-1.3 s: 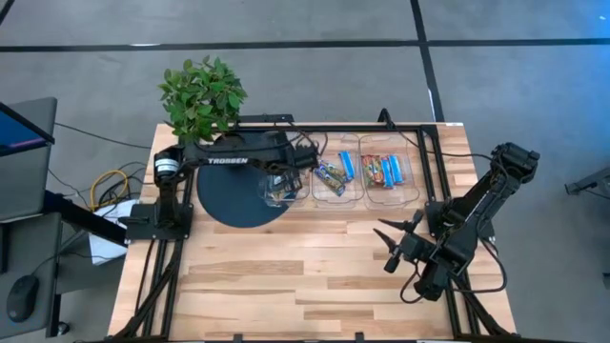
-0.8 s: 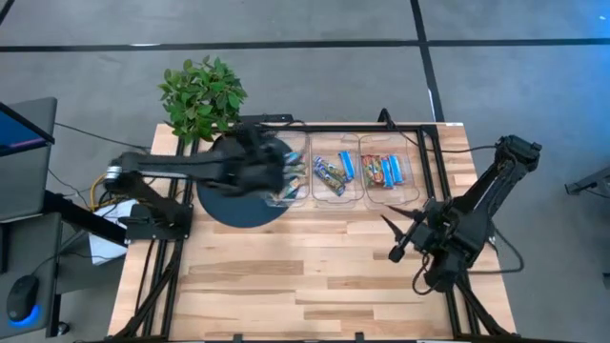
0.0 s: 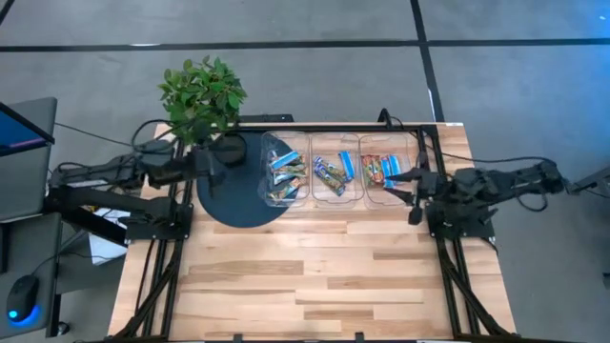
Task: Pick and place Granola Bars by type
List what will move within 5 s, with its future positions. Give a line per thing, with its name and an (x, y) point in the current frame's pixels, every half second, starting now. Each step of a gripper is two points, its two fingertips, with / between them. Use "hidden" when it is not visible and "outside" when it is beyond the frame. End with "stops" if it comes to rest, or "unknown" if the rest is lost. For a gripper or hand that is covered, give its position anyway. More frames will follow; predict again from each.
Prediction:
robot's left gripper: (242, 145)/(247, 162) (216, 160)/(219, 176) (211, 167)/(214, 182) (229, 180)/(230, 194) (236, 186)/(237, 199) (239, 190)/(239, 203) stops
robot's right gripper: (384, 187)/(385, 179) (385, 188)/(386, 180) (384, 198)/(384, 191) (380, 201)/(380, 194) (382, 208)/(381, 201) stops

